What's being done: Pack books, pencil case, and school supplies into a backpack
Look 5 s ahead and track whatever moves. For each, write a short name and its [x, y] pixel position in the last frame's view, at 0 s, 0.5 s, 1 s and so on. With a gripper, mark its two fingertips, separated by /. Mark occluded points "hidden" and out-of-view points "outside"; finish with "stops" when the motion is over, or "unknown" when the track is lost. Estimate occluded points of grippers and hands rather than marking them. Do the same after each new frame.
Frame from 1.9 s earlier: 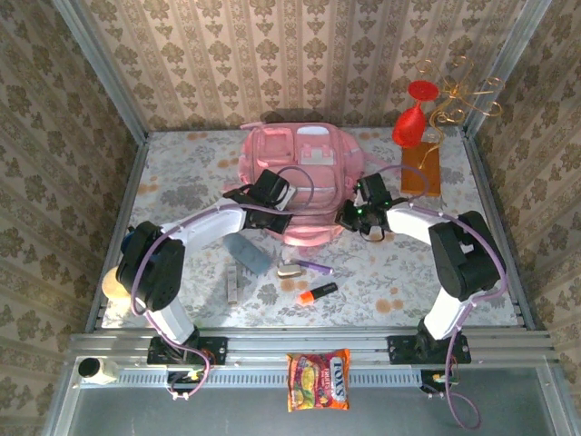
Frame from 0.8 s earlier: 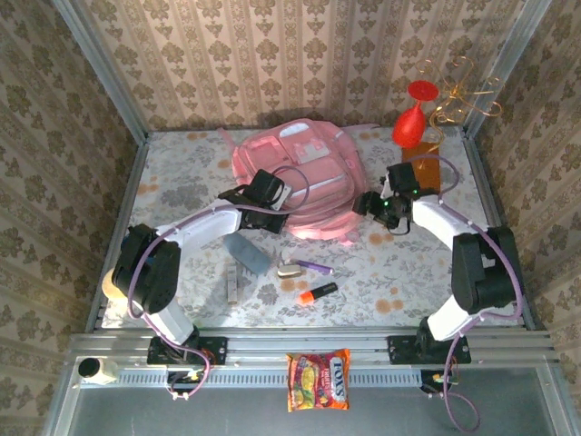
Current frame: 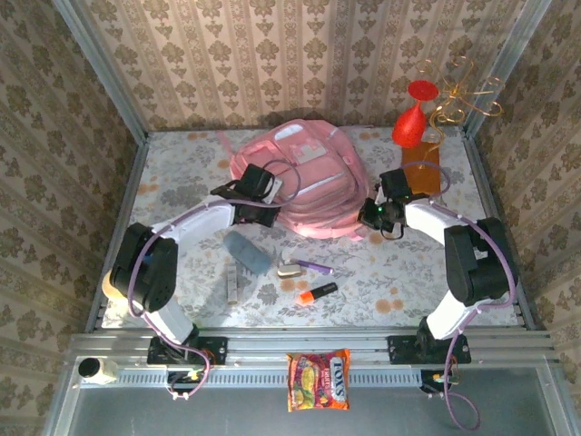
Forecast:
pink backpack: [302, 179] [305, 179] [304, 180] [303, 180] [300, 177] [293, 176] [289, 174] [287, 173] stops
blue-gray glasses case: [247, 253] [247, 253] [247, 253] [247, 253] [247, 253] [247, 253] [247, 253] [252, 245] [266, 224] [281, 203] [281, 177]
left gripper: [278, 217]/[276, 221] [266, 203]/[265, 206] [280, 197]/[275, 211] [319, 206]/[310, 219] [317, 209]/[313, 214] [291, 182]/[289, 185] [276, 158]/[276, 162] [275, 150]/[275, 154] [276, 147]/[276, 150] [276, 143]/[276, 146] [278, 134]/[278, 138]
right gripper: [360, 216]/[359, 220] [365, 216]/[364, 220] [360, 218]/[359, 221] [357, 218]/[356, 222] [356, 211]/[355, 216] [333, 214]/[334, 225] [281, 242]/[289, 255] [248, 260]/[262, 269] [262, 239]/[277, 242] [276, 217]/[292, 214] [274, 191]/[290, 187]

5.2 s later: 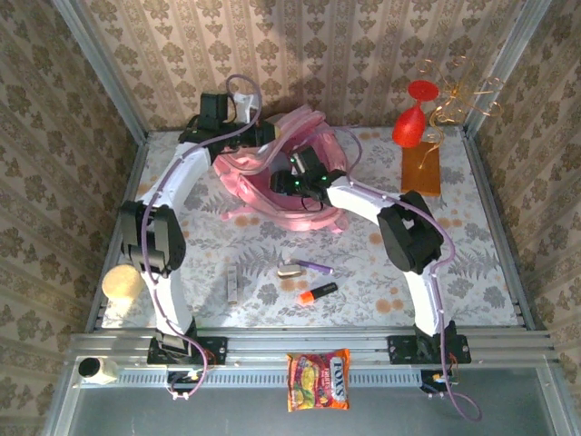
blue-gray glasses case: [280, 167] [275, 169] [271, 172] [267, 175] [267, 176] [267, 176] [267, 176] [267, 176] [267, 176] hidden hidden
slim gray box: [232, 283] [232, 283] [232, 283] [232, 283] hidden hidden hidden [308, 170] [294, 153] hidden hidden
left gripper: [280, 131]/[280, 134] [281, 132]/[281, 136] [282, 133]/[282, 137] [283, 134]/[283, 138] [283, 135]/[283, 139] [283, 136]/[283, 140] [282, 137]/[282, 141] [283, 136]/[283, 139] [284, 139]/[284, 144] [290, 155]/[290, 163] [287, 165]/[287, 176]
right gripper: [271, 182]/[288, 178] [255, 213]/[270, 214] [236, 248]/[250, 256] [221, 278]/[233, 290] [214, 290]/[225, 302] [220, 288]/[229, 300] [242, 267]/[249, 274] [292, 184]/[298, 191] [294, 161]/[300, 167] [314, 188]/[316, 196] [323, 206]/[323, 217]

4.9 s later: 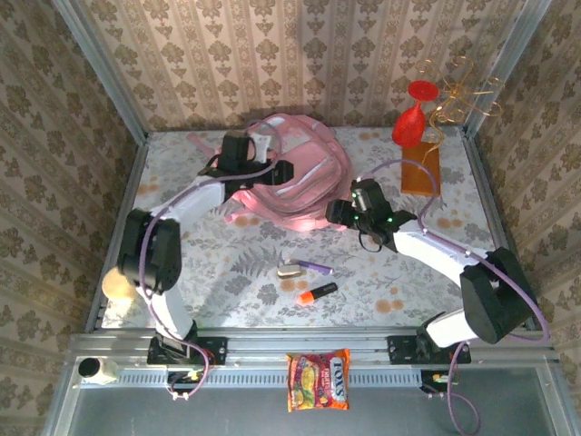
left gripper: [294, 166]/[294, 177] [239, 161]/[242, 169] [243, 166]/[246, 172] [246, 172]/[248, 176] [249, 177]/[251, 181] [249, 185]/[251, 189] [249, 194]/[251, 198] [249, 202]/[251, 206] [255, 207]/[256, 211] stops
right gripper: [328, 207]/[327, 218] [296, 200]/[296, 213] [302, 203]/[302, 216] [309, 206]/[309, 215] [316, 208]/[316, 213] [312, 213]/[312, 218] [308, 217]/[308, 222] [304, 221]/[304, 226] [294, 213]/[295, 224] [281, 212]/[282, 225] [258, 221]/[258, 230]

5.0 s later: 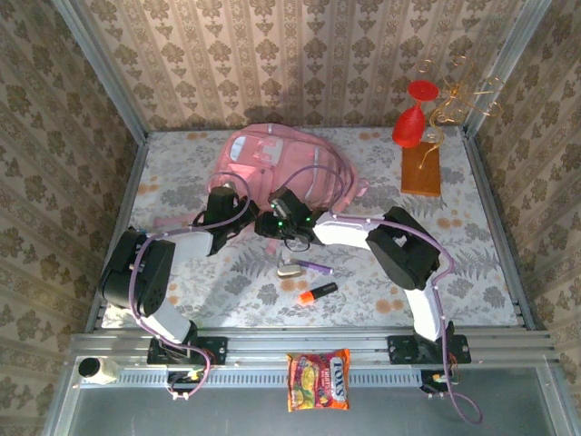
left gripper: [257, 210]/[258, 213] [257, 210]/[258, 213] [258, 210]/[259, 213] [254, 210]/[254, 213] [254, 210]/[255, 213] [253, 210]/[254, 213] [253, 206]/[254, 209] [252, 202]/[253, 205] [249, 196]/[249, 202] [271, 200]/[268, 213] [294, 214]/[291, 223]
right gripper: [257, 222]/[256, 231] [259, 221]/[259, 225] [276, 221]/[276, 224] [295, 223]/[295, 227] [305, 222]/[306, 226] [306, 222]/[307, 227] [314, 218]/[315, 222] [318, 214]/[318, 219] [314, 211]/[315, 215] [313, 205]/[314, 210] [310, 205]/[311, 210]

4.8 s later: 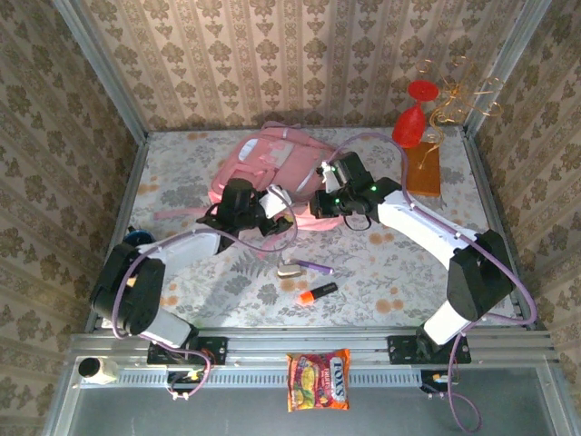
left gripper: [291, 216]/[288, 228] [298, 211]/[296, 215] [296, 213]/[294, 217] [294, 215]/[292, 219] [291, 211]/[289, 215] stops
right gripper: [310, 205]/[311, 210] [310, 205]/[311, 210] [312, 205]/[313, 210] [317, 204]/[318, 209] [303, 203]/[304, 208] [305, 200]/[306, 206] [317, 203]/[318, 209] [315, 204]/[316, 209] [309, 195]/[309, 201] [305, 194]/[305, 199] [304, 202]/[304, 208]

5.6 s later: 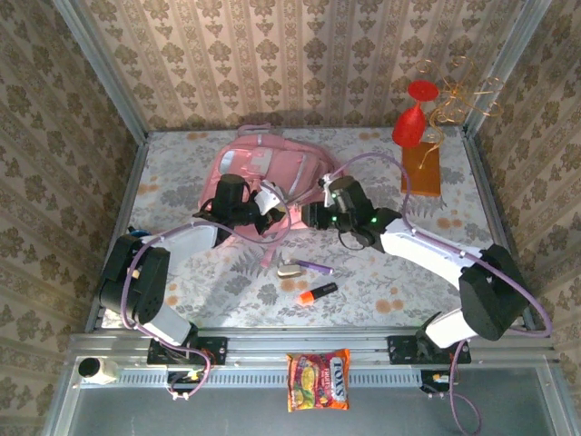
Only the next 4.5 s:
left gripper: [286, 211]/[284, 214] [287, 211]/[285, 215] [288, 212]/[286, 215] [289, 214]/[287, 217] [290, 214]/[288, 218] [290, 214]/[288, 218] [290, 214]/[288, 218] [290, 215]/[288, 219] [293, 219]/[291, 222] [293, 220]/[291, 223]
right gripper: [301, 212]/[302, 219] [294, 218]/[295, 228] [294, 218]/[295, 226] [307, 216]/[308, 223] [305, 217]/[306, 226] [297, 217]/[299, 228] [295, 212]/[296, 222] [298, 214]/[299, 219] [312, 216]/[313, 221] [325, 212]/[326, 217]

